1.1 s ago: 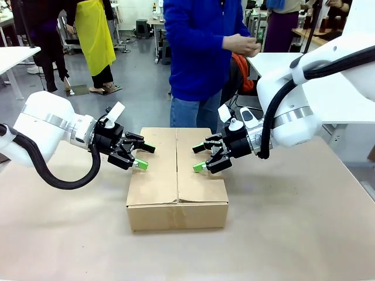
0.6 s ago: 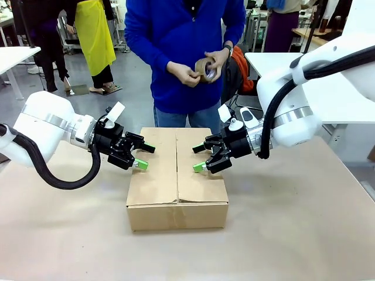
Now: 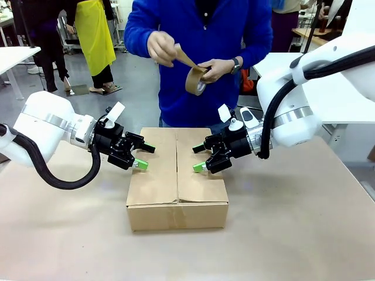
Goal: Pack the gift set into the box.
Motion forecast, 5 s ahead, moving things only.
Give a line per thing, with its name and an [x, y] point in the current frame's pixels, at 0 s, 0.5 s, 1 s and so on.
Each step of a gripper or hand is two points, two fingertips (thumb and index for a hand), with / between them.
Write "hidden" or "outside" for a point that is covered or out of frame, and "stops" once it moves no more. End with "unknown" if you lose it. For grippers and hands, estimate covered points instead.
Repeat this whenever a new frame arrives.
brown packing tape roll: [196, 81] [186, 94] [180, 110] [179, 111] [178, 111] [176, 111] [175, 111] [174, 111] [174, 110] [174, 110] [176, 113]
brown packing tape strip: [187, 59] [184, 122] [179, 159] [179, 161] [178, 163] stops
hand on the left: [178, 46]/[176, 54] [178, 154]/[174, 162] [184, 215]/[175, 221] [185, 217]/[178, 224] [192, 216]/[183, 225] [207, 200]/[187, 222] [201, 179]/[187, 213] [195, 156]/[185, 190] [193, 143]/[183, 176] [193, 133]/[182, 163] [193, 124]/[182, 152]
hand on the right: [198, 65]/[201, 77] [187, 85]/[178, 89] [182, 107]/[172, 109] [180, 109]/[172, 111] [178, 110]/[171, 112] [177, 111]/[170, 113] [176, 111]/[169, 114] [174, 111]/[169, 114] [173, 109]/[169, 114] [176, 114]/[170, 116] [177, 116]/[171, 119]

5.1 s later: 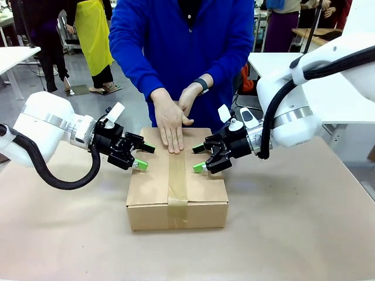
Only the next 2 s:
brown packing tape roll: [176, 114] [190, 116] [204, 119] hidden hidden
brown packing tape strip: [177, 166] [177, 170] [177, 173] stops
hand on the left: [193, 122]/[182, 149] [186, 120]/[181, 140] [180, 119]/[180, 132] outside outside
hand on the right: [178, 117]/[172, 120] [188, 117]/[188, 121] [199, 118]/[205, 123] [209, 123]/[216, 128] [217, 128]/[221, 135]
robot's left gripper: [147, 167]/[154, 151] [147, 167]/[154, 151] [147, 167]/[154, 150] [147, 167]/[154, 150] [129, 151]/[143, 133]
robot's right gripper: [193, 152]/[193, 168] [193, 152]/[193, 168] [193, 152]/[193, 168] [193, 152]/[193, 168] [203, 140]/[204, 155]

